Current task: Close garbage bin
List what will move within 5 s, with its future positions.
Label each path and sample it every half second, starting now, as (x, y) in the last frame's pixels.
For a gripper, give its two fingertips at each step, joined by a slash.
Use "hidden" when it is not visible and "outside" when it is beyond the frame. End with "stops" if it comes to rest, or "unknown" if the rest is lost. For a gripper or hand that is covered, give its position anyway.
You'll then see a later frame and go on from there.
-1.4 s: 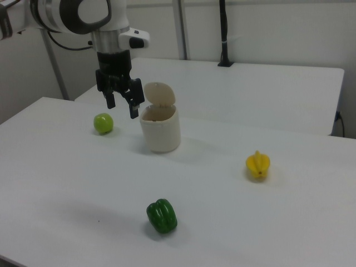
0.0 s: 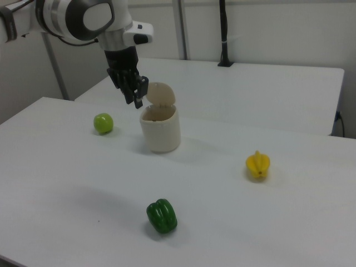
gripper: (141, 107)/(132, 103) (144, 83)/(144, 83) (155, 61)/(154, 60) (157, 61)/(157, 61) (159, 73)/(158, 73) (159, 75)/(159, 75) (160, 80)/(160, 80) (162, 89)/(162, 89) (158, 108)/(158, 108) (156, 114)/(156, 114) (156, 116)/(156, 116)

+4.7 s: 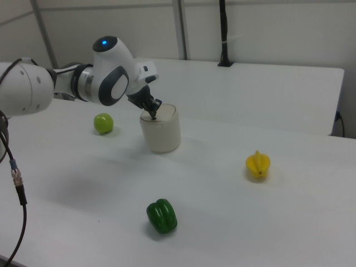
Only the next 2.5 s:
gripper: (156, 115)/(156, 115) (156, 116)/(156, 116) (153, 114)/(153, 114) (126, 114)/(122, 112) (122, 116)/(104, 109) (128, 115)/(110, 108)

